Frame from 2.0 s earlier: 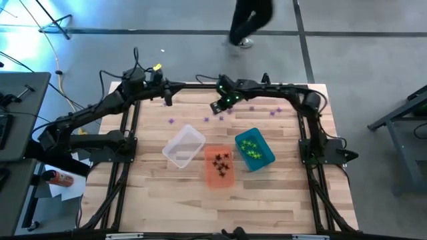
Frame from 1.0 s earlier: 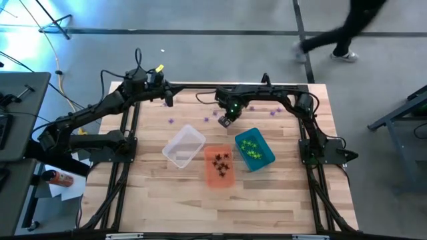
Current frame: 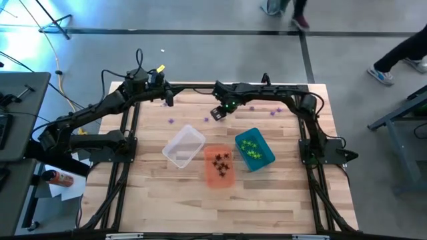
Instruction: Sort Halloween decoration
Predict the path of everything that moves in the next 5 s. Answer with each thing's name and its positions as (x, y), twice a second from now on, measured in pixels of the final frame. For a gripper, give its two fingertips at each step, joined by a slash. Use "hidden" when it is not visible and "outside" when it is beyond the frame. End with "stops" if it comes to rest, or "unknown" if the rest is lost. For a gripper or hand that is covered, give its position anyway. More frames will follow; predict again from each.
purple toy spider: (221, 119) (221, 120) hidden (221, 120) (222, 122) (222, 123) (223, 123) (224, 124) (227, 127) (229, 129) (230, 130)

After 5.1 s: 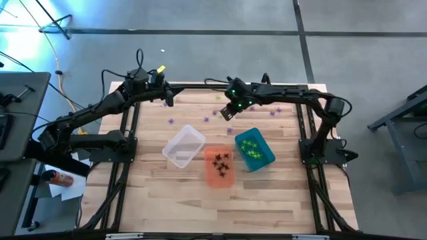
robot's right gripper: (226, 111)/(226, 111) (221, 116)/(224, 110) (220, 117)/(223, 111) (222, 116)/(224, 113) (226, 120)/(226, 120) (221, 115)/(221, 115) (228, 120)/(228, 120) (225, 118)/(227, 117) (219, 123)/(226, 119) (222, 122)/(223, 121) (224, 113)/(224, 113)

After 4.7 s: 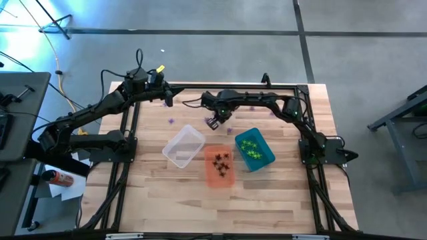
robot's right gripper: (223, 119)/(223, 119) (223, 111)/(223, 111) (226, 114)/(226, 114) (215, 114)/(215, 114) (212, 116)/(218, 115) (213, 118)/(217, 117) (216, 121)/(220, 120) (219, 120)/(220, 120) (217, 119)/(218, 119) (213, 126)/(217, 120) (215, 126)/(218, 122)

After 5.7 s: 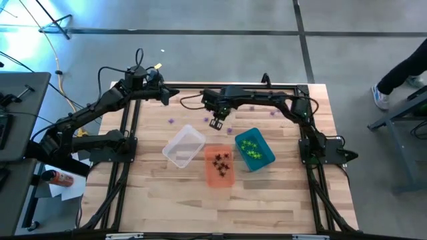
green toy spider: hidden hidden (237, 113) (237, 113) hidden hidden hidden (252, 149) stops
robot's left gripper: (179, 91)/(179, 91) (179, 90)/(179, 90) (194, 96)/(194, 96) (204, 109)/(204, 109) (204, 107)/(204, 108) (204, 109)/(204, 109) (203, 110)/(203, 110) (204, 106)/(204, 106) (214, 91)/(214, 92) (213, 94)/(215, 95) (216, 94)/(216, 94)
robot's right gripper: (219, 116)/(219, 116) (233, 120)/(233, 120) (240, 112)/(240, 112) (239, 113)/(239, 113) (246, 133)/(246, 133) (253, 146)/(253, 146) (249, 148)/(251, 147) (242, 127)/(247, 122) (254, 105)/(261, 101) (247, 111)/(253, 107) (235, 109)/(236, 108)

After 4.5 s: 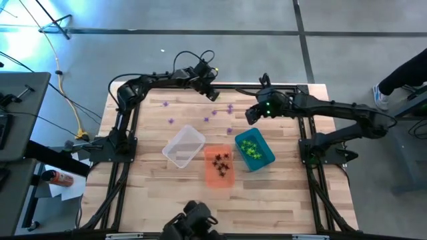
green toy spider: (218, 97) (218, 97) (218, 97) (218, 97) hidden hidden hidden hidden (246, 125) stops
robot's left gripper: (213, 94)/(215, 95) (216, 94)/(216, 94) (213, 99)/(213, 99) (198, 67)/(198, 67) (179, 76)/(179, 76) (181, 82)/(181, 82) (181, 86)/(181, 86) stops
robot's right gripper: (247, 111)/(253, 107) (235, 109)/(236, 108) (233, 108)/(233, 108) (223, 91)/(223, 91) (217, 95)/(217, 95) (220, 95)/(220, 95) (236, 100)/(236, 100) (244, 117)/(244, 117) (244, 113)/(244, 113) (248, 121)/(250, 120) (245, 123)/(252, 122)

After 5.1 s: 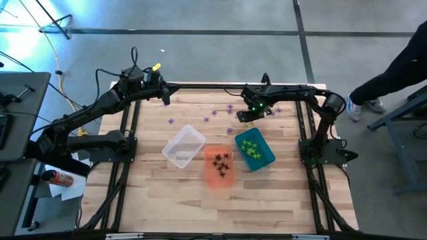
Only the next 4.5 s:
green toy spider: (246, 125) hidden hidden hidden (236, 108) (236, 111) hidden hidden (248, 145) (248, 145)
robot's left gripper: (181, 86)/(181, 86) (181, 86)/(181, 86) (181, 87)/(181, 87) (182, 88)/(182, 88) (190, 97)/(190, 97) (197, 105)/(197, 105) (197, 107)/(197, 107) (197, 109)/(197, 109) (194, 103)/(194, 103) (192, 98)/(192, 98)
robot's right gripper: (246, 124)/(252, 122) (245, 128)/(250, 127) (249, 124)/(250, 124) (240, 108)/(240, 108) (238, 107)/(238, 107) (238, 113)/(238, 113) (254, 151)/(254, 151) (252, 145)/(252, 144) (252, 151)/(255, 143) (241, 106)/(246, 98)

